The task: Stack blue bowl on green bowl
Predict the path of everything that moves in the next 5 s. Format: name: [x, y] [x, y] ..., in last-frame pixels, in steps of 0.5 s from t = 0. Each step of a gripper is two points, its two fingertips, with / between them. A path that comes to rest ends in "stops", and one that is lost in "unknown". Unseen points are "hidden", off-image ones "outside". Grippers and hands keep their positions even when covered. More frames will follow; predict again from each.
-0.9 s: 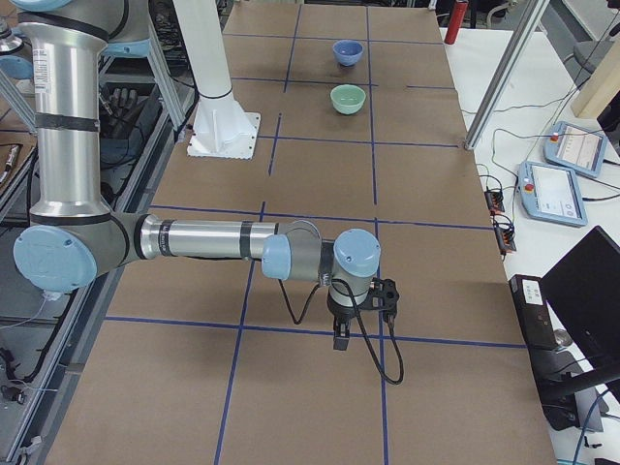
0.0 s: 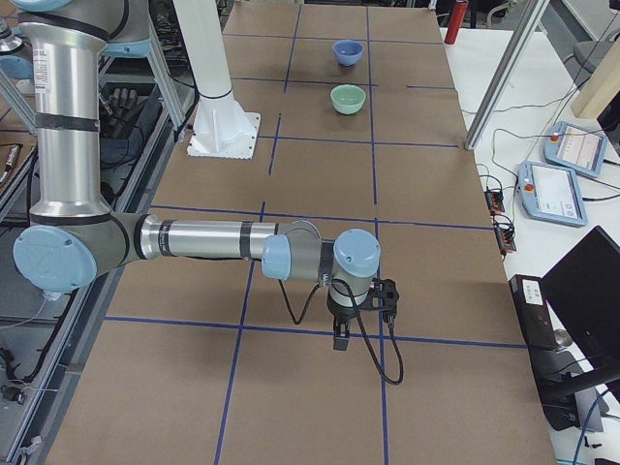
blue bowl: [348, 52] [348, 52] [348, 52] [348, 52] [348, 52] [347, 52] [347, 54] [352, 61] [354, 71] [353, 86] [349, 94]
right gripper: outside [351, 27]/[351, 23] [351, 33]/[351, 30] [351, 39]/[351, 36] [350, 44]/[350, 41] [348, 43]/[348, 40] [346, 44]/[346, 42] [347, 50]/[347, 49] [347, 61]/[347, 59] [346, 76]/[345, 75] [342, 83]/[341, 81]

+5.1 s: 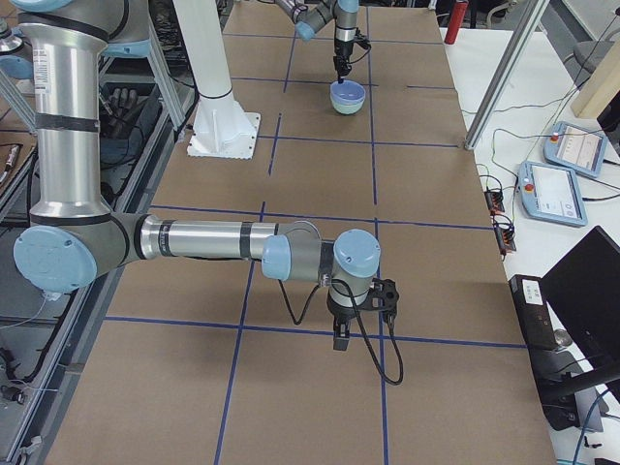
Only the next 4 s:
right gripper: [341, 84]/[340, 82] [343, 75]/[340, 71] [345, 66]/[341, 60] [344, 46]/[340, 40] [341, 17]/[339, 12] outside outside outside outside

